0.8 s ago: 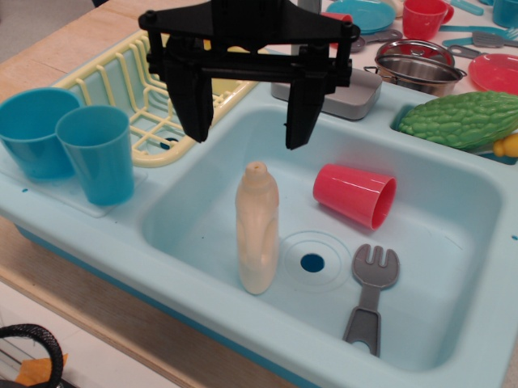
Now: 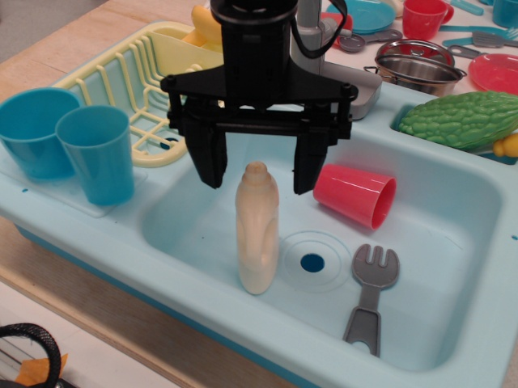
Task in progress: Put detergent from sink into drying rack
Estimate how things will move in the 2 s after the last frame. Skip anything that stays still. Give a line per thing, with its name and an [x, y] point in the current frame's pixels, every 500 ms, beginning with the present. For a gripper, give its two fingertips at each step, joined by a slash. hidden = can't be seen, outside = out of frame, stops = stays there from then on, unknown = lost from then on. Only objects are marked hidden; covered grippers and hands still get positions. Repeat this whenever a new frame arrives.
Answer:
cream detergent bottle: [257, 229] [257, 230] [249, 190] [230, 83] [189, 0]
black robot gripper: [216, 188]/[299, 193] [226, 211]/[289, 215] [223, 179]/[274, 183] [203, 67]/[254, 73] outside

